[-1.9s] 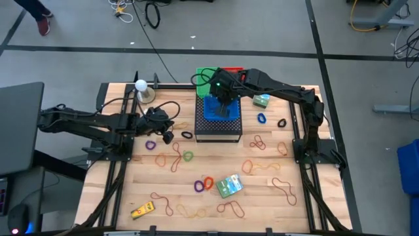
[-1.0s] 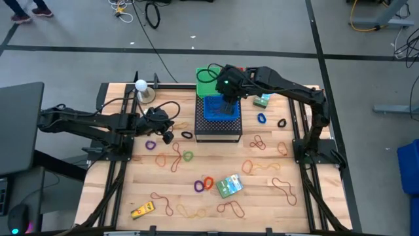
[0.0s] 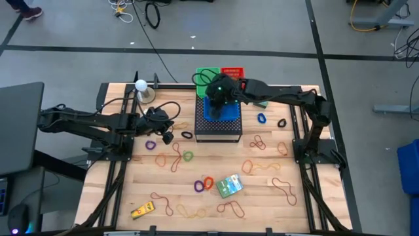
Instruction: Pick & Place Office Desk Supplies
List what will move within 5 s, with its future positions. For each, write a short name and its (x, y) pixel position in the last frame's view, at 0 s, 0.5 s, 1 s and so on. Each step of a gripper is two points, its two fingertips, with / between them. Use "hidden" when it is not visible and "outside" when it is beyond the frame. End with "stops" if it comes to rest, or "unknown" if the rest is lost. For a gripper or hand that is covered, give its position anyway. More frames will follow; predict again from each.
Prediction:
robot's left gripper: (174, 122)/(174, 123) (174, 122)/(174, 123) (174, 122)/(174, 123) (174, 122)/(174, 123) (174, 122)/(174, 123) (174, 122)/(174, 123) (174, 122)/(174, 123) (174, 122)/(174, 123) (175, 124)/(175, 124) (176, 124)/(177, 124) (181, 131)/(181, 132)
robot's right gripper: (207, 102)/(209, 98) (209, 99)/(211, 96) (210, 96)/(212, 93) (210, 94)/(212, 90) (209, 94)/(212, 88) (210, 97)/(211, 94) (210, 96)/(211, 95) (214, 99)/(214, 99) (217, 106)/(219, 102) (221, 108)/(222, 105) (222, 119)/(223, 119)

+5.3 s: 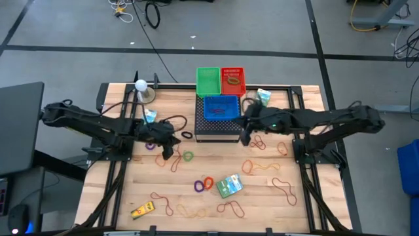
orange rubber band: (160, 160) hidden hidden hidden hidden (182, 127) (184, 118) (192, 110) (202, 110) (212, 110) (218, 109)
robot's left gripper: (181, 142)/(181, 142) (169, 159)/(170, 160) (165, 160)/(168, 161) (163, 160)/(163, 160) (166, 152)/(166, 152) (175, 136)/(175, 136) (180, 111)/(181, 111) (199, 98)/(199, 98) (214, 99)/(214, 99) (213, 101)/(213, 101) (214, 104)/(215, 105)
robot's right gripper: (233, 119)/(233, 119) (246, 122)/(246, 122) (246, 125)/(246, 125) (246, 121)/(246, 121) (247, 117)/(247, 117) (244, 117)/(245, 117) (238, 117)/(239, 117) (237, 115)/(237, 115) (239, 112)/(239, 112) (235, 123)/(235, 123) (236, 121)/(237, 121)

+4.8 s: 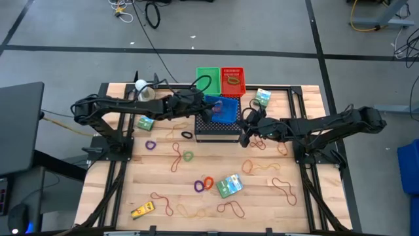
robot's left gripper: (215, 105)/(215, 105) (214, 101)/(217, 104) (212, 97)/(216, 101) (205, 104)/(205, 105) (195, 108)/(195, 108) (195, 108)/(195, 109) (195, 108)/(195, 109) (193, 114)/(193, 114) (193, 117)/(193, 118) stops
robot's right gripper: (236, 122)/(236, 121) (237, 121)/(238, 120) (237, 121)/(238, 120) (235, 124)/(235, 124) (232, 126)/(232, 126) (233, 118)/(233, 118) (237, 123)/(238, 122) (246, 138)/(246, 138) (259, 159)/(259, 159) (266, 169)/(266, 169) (268, 163)/(268, 162)

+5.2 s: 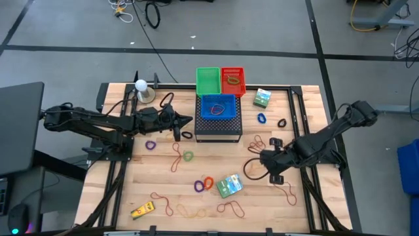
yellow rubber band: (266, 167) (266, 167) hidden hidden hidden hidden (250, 165) (239, 149) (226, 129) (213, 109) (210, 107)
robot's right gripper: (265, 164)/(265, 164) (266, 169)/(266, 168) (267, 178)/(268, 169) (262, 177)/(263, 168) (257, 171)/(259, 165) (259, 169)/(259, 169) (255, 166)/(255, 166) (239, 135)/(239, 135) (218, 97)/(218, 97) (217, 102)/(218, 100) (231, 109)/(234, 103)

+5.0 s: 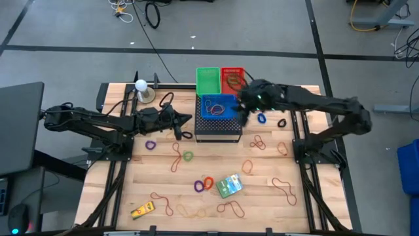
green and blue small box: (229, 186) (229, 186) (229, 186) (229, 186) (228, 187) (229, 191) (231, 196) (225, 183) (222, 170) (222, 166) (223, 161)
robot's left gripper: (192, 116)/(192, 117) (193, 124)/(193, 124) (190, 143)/(190, 143) (194, 155)/(194, 155) (195, 160)/(195, 160) (195, 161)/(195, 161) (195, 162)/(195, 163) (196, 157)/(196, 162) (195, 158)/(196, 164) stops
robot's right gripper: (231, 109)/(234, 103) (245, 169)/(246, 168) (246, 176)/(246, 170) (242, 178)/(241, 171) (238, 182)/(236, 175) (238, 184)/(238, 182) (241, 191)/(241, 191) (229, 181)/(229, 181) (225, 164)/(225, 164) (227, 158)/(227, 159) (225, 158)/(227, 160)

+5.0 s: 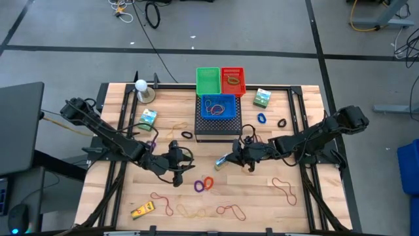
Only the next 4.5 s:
green and blue small box: (223, 161) (222, 161) (222, 162) (221, 162) (221, 162) (221, 163) (223, 154) (224, 145) (212, 97) (206, 65)
robot's left gripper: (194, 160)/(195, 166) (200, 159)/(202, 162) (215, 153)/(216, 155) (223, 153)/(229, 160) (221, 152)/(229, 160) (220, 154)/(227, 161) (218, 157)/(222, 163) (218, 153)/(219, 157) (203, 92)/(205, 96) (198, 62)/(198, 66)
robot's right gripper: (225, 158)/(227, 160) (230, 163)/(232, 163) (255, 156)/(255, 156) (267, 150)/(267, 150) (267, 149)/(267, 149) (267, 149)/(267, 149) (267, 149)/(267, 148) (267, 149)/(267, 148) (266, 148)/(267, 148) (263, 142)/(263, 142)

